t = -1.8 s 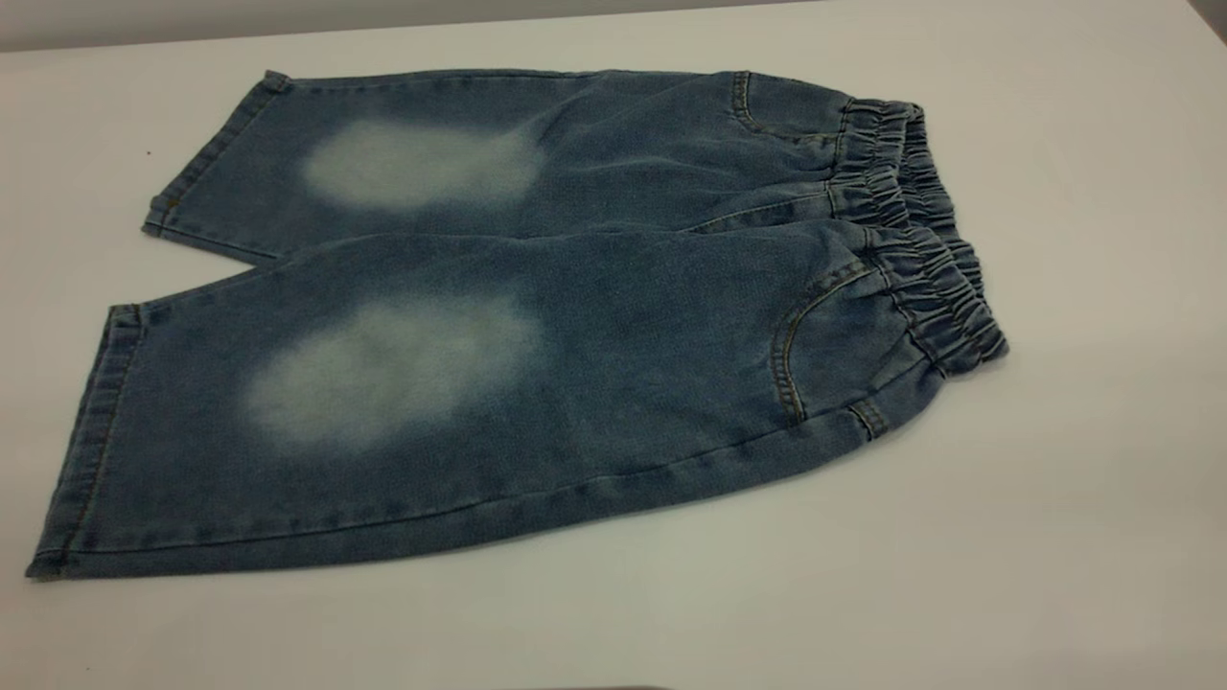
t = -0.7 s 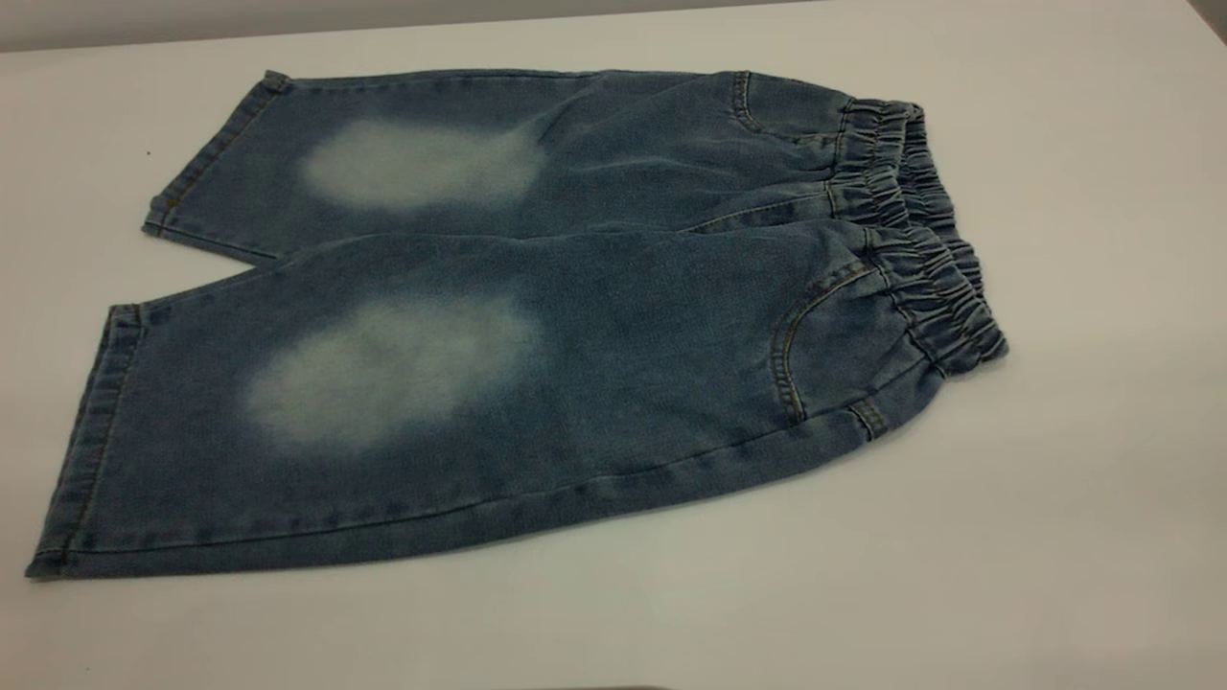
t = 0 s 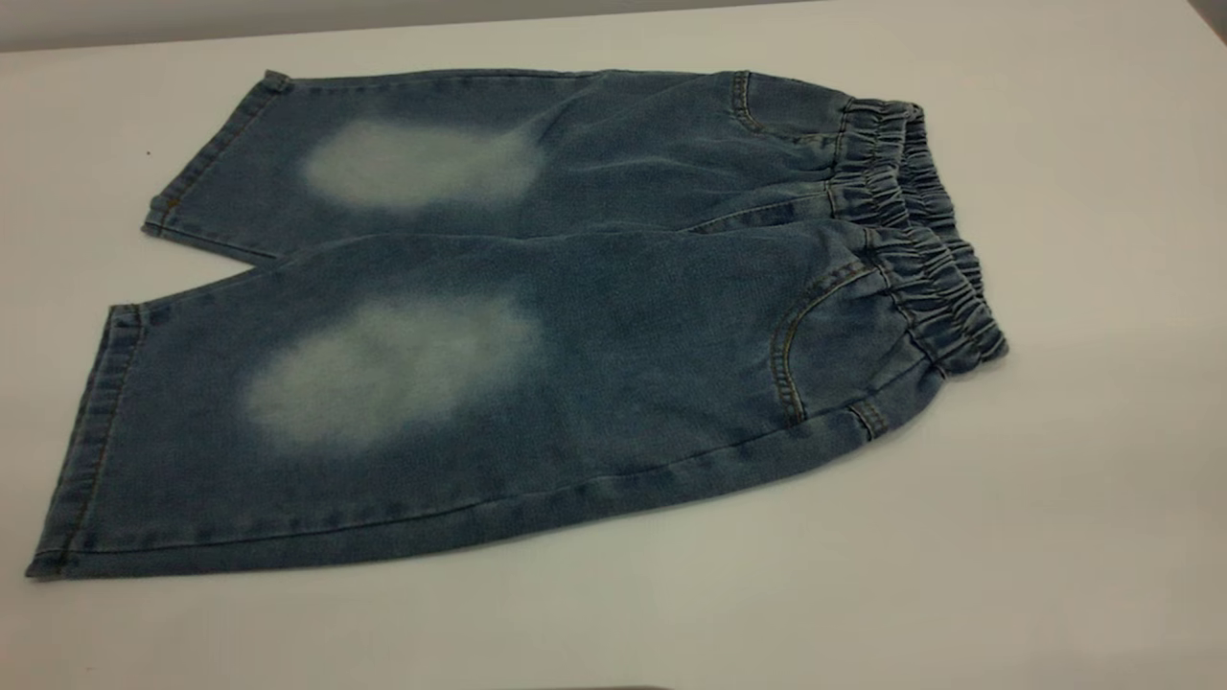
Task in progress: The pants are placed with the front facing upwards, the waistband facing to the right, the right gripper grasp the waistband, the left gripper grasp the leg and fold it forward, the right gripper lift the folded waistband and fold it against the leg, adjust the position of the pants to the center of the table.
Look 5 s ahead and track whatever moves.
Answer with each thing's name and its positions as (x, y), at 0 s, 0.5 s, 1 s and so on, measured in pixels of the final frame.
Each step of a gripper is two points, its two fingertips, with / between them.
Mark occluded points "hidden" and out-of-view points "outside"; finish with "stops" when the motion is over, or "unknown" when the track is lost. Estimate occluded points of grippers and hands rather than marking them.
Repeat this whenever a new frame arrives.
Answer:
right gripper: outside outside outside outside outside outside (922, 310)/(1008, 374) (881, 291)/(933, 338) (855, 264)/(913, 323) (850, 255)/(903, 310) (852, 253)/(890, 293)

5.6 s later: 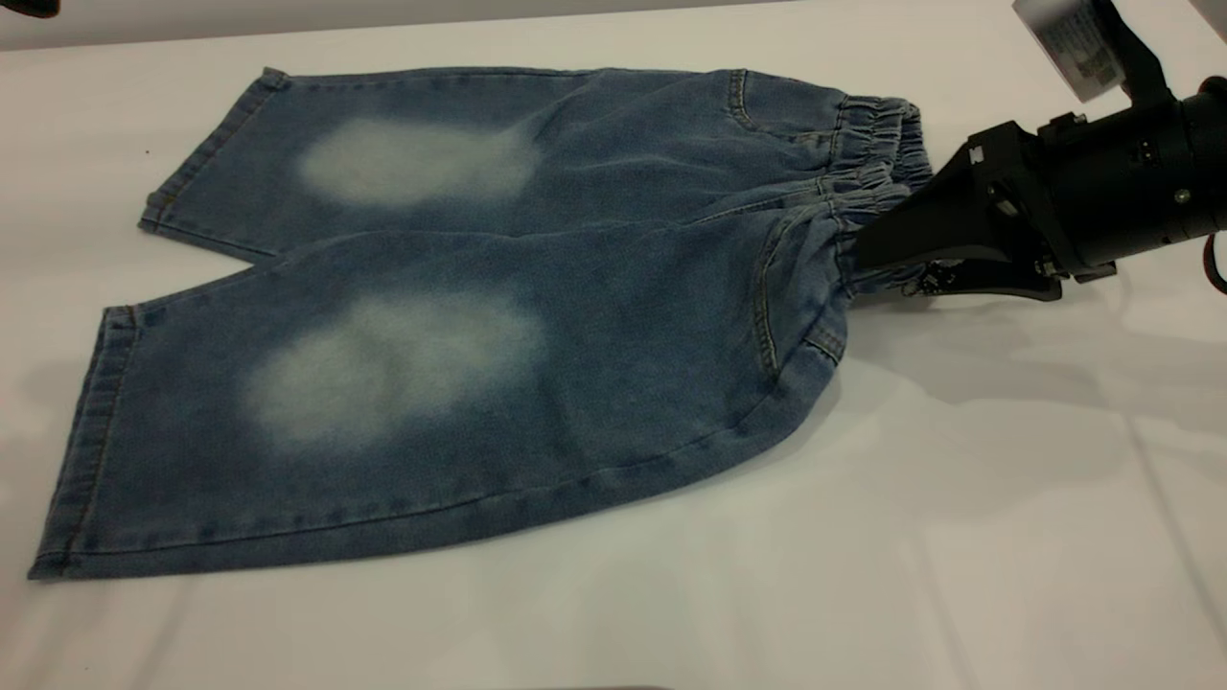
blue denim pants: (491, 303) (495, 303) (495, 303) (495, 303) (495, 303) (495, 303) (495, 303) (502, 298) (537, 251) (596, 168) (609, 160)
left gripper: (58, 8)/(48, 13) (65, 67)/(56, 80) (92, 328)/(77, 358) (116, 497)/(53, 497) (125, 540)/(44, 538) (116, 540)/(55, 544) (100, 533)/(77, 542) (86, 450)/(72, 461) (51, 196)/(41, 218) (162, 54)/(153, 71) (250, 50)/(239, 63)
right gripper: (853, 251)/(874, 272) (894, 282)/(904, 302) (888, 286)/(899, 307) (888, 289)/(899, 310) (888, 291)/(899, 312) (888, 291)/(899, 312) (888, 291)/(899, 312) (927, 254)/(938, 276) (977, 172)/(988, 193) (1009, 97)/(1017, 116) (994, 85)/(1002, 102)

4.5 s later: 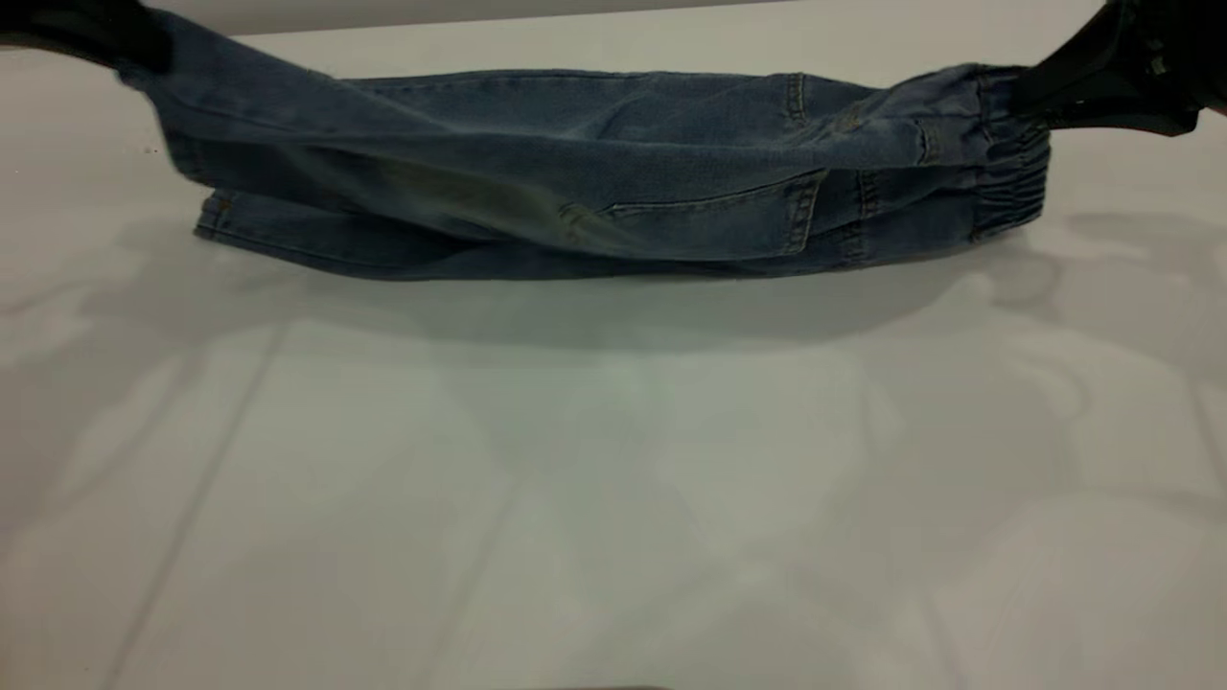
blue denim pants: (598, 165) (609, 159) (613, 153) (617, 140) (617, 145) (617, 146) (630, 134) (644, 122) (657, 119) (664, 162) (632, 168)
left gripper: (167, 48)/(157, 65) (253, 50)/(242, 63) (320, 63)/(307, 73) (350, 50)/(286, 45) (369, 30)/(303, 33) (372, 32)/(307, 36) (489, 88)/(432, 90) (611, 147)/(562, 145) (714, 195)/(665, 189) (686, 190)/(598, 167) (471, 164)/(389, 140)
right gripper: (1010, 94)/(1018, 113) (994, 85)/(1001, 102) (964, 73)/(974, 88) (953, 53)/(1040, 114) (976, 57)/(1046, 149) (954, 103)/(999, 203) outside outside outside outside outside

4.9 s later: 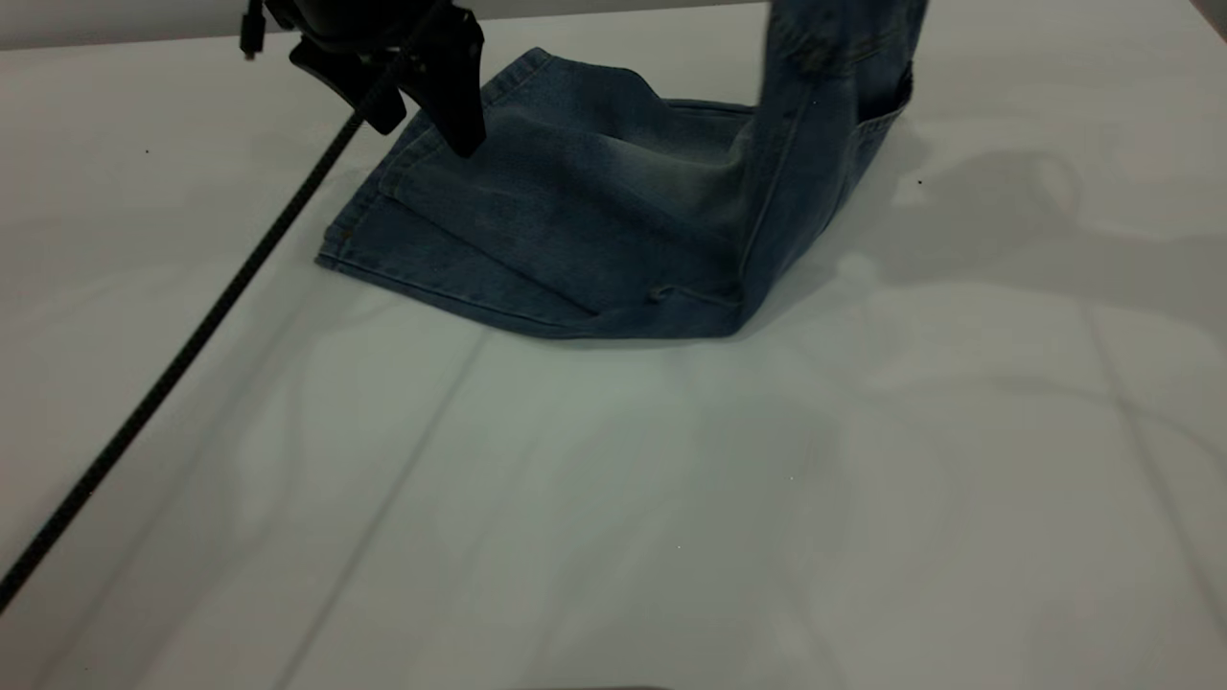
blue denim pants: (642, 169) (576, 165) (561, 168) (560, 194) (549, 198) (543, 199) stops
left gripper: (470, 153)/(385, 130) (481, 218)/(407, 191) (524, 224)/(453, 197) outside outside outside (527, 65)/(504, 38) (559, 229)/(528, 167) (633, 232)/(543, 184) (652, 214)/(559, 181) (606, 148)/(579, 111)

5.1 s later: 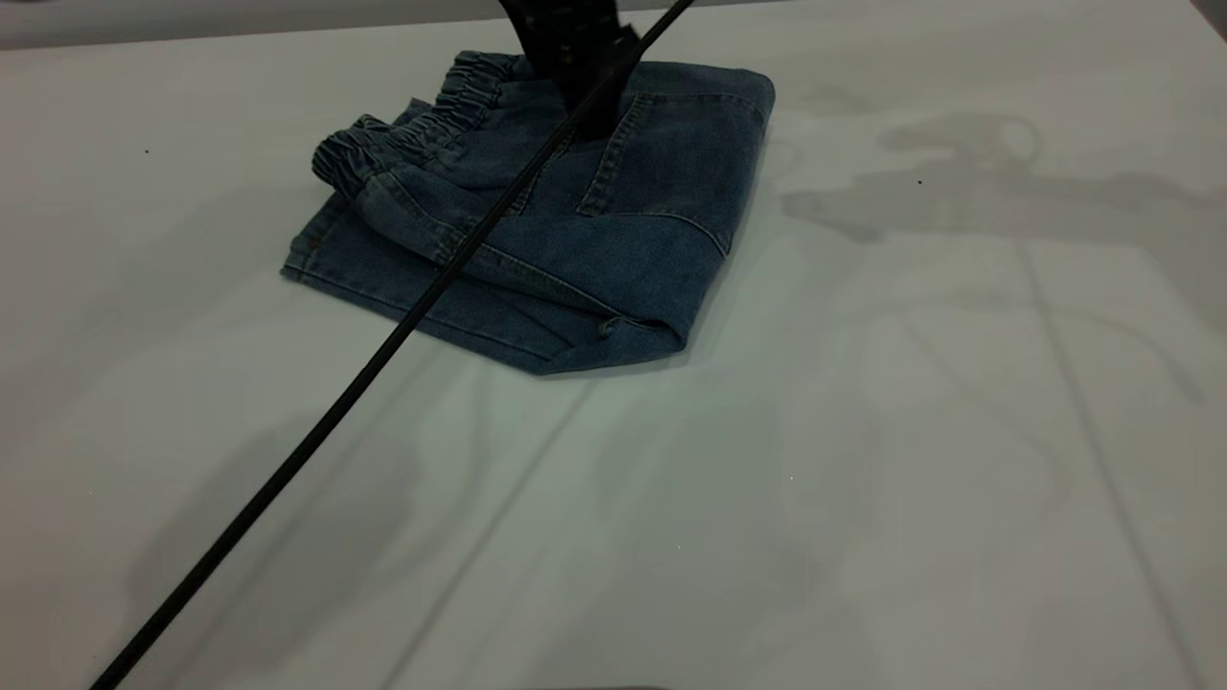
blue denim pants: (544, 207) (544, 211) (576, 230) stops
left gripper: (598, 138)/(583, 100) (604, 219)/(579, 164) (648, 213)/(563, 181) (648, 55)/(554, 30) outside outside outside outside outside outside outside

